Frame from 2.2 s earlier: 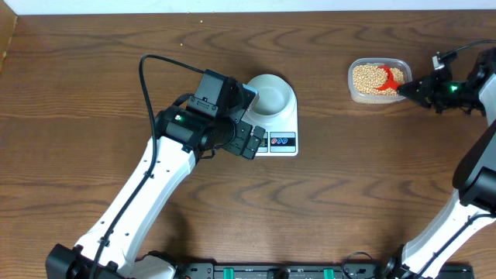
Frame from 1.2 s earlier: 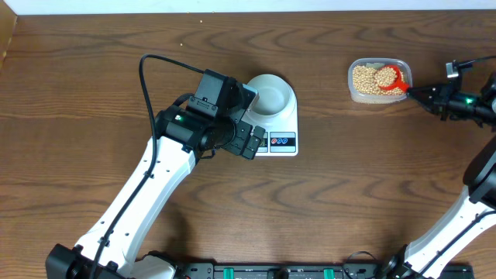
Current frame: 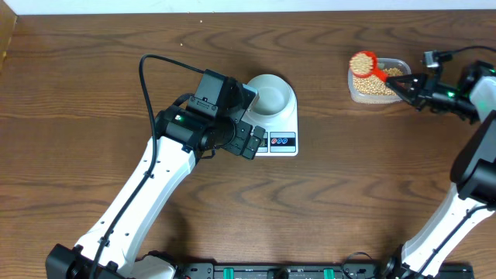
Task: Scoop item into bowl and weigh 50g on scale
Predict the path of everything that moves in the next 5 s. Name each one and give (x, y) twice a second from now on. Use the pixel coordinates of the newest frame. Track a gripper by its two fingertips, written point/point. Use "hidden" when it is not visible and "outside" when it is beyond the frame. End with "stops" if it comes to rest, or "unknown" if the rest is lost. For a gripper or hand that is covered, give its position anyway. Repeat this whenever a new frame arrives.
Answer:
red measuring scoop: (370, 69) (330, 73) (295, 81) (280, 88) (277, 90) (276, 87) (277, 80) (277, 80) (275, 76) (340, 61) (390, 65)
robot's right gripper: (385, 80)/(385, 80) (347, 82)/(347, 82) (313, 89)/(313, 89) (295, 93)/(295, 93) (286, 97)/(286, 97) (284, 93)/(284, 93) (283, 93)/(283, 93) (284, 93)/(284, 93) (282, 89)/(282, 89) (336, 63)/(336, 63) (418, 80)/(418, 80)

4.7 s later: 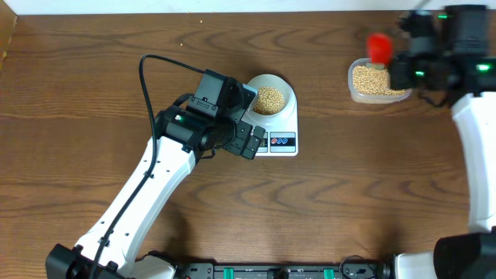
red measuring scoop: (384, 53) (394, 73) (393, 82) (389, 79) (388, 75) (386, 70) (363, 61) (317, 66) (287, 79) (283, 86) (280, 90)
robot's right gripper: (392, 68)/(392, 68) (410, 87)/(410, 87) (398, 89)/(398, 89) (383, 92)/(383, 92) (405, 87)/(405, 87) (401, 80)/(401, 80) (380, 72)/(380, 72) (333, 74)/(333, 74) (303, 85)/(303, 85) (296, 92)/(296, 92) (292, 97)/(292, 97)

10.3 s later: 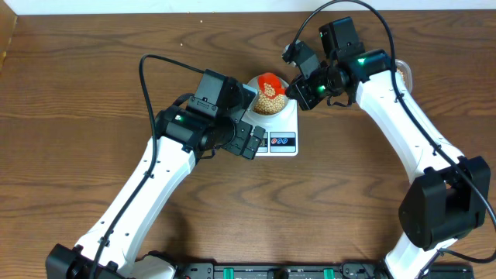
red measuring scoop: (276, 87) (276, 87) (276, 87) (276, 86) (276, 86) (277, 85) (277, 84) (282, 81) (292, 75) (325, 68) (370, 70)
robot's right gripper: (288, 93)/(288, 93) (288, 93)/(288, 93) (288, 93)/(288, 93) (288, 93)/(288, 93) (288, 92)/(288, 92) (291, 91)/(291, 91) (288, 92)/(288, 92) (299, 86)/(299, 86) (305, 82)/(305, 82) (338, 75)/(338, 75) (390, 75)/(390, 75)

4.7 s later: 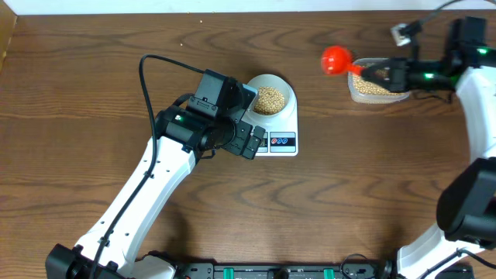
red measuring scoop: (344, 64) (387, 73) hidden hidden hidden (376, 86) stops
robot's right gripper: (363, 74)/(363, 74) (405, 81)/(405, 81) (405, 86)/(405, 86) (408, 85)/(408, 85) (390, 78)/(390, 78) (362, 73)/(389, 93) (363, 94)/(394, 113) (360, 105)/(396, 109) (375, 157)/(420, 156) (388, 160)/(440, 148) (371, 160)/(418, 148)

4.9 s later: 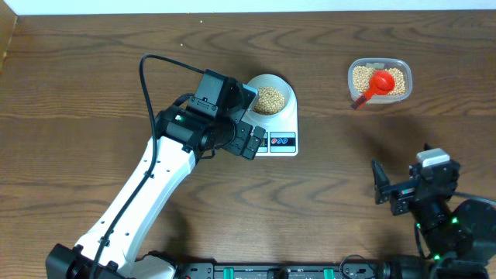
robot's left gripper: (227, 122)/(261, 140) (227, 122)/(261, 140) (227, 122)/(261, 140) (227, 122)/(261, 140) (227, 122)/(261, 140) (225, 122)/(260, 140) (207, 93)/(244, 108) (165, 102)/(207, 112) (148, 146)/(190, 151) (149, 155)/(190, 159) (148, 155)/(189, 159)
robot's right gripper: (374, 161)/(422, 149) (361, 160)/(406, 146) (357, 162)/(400, 150) stops

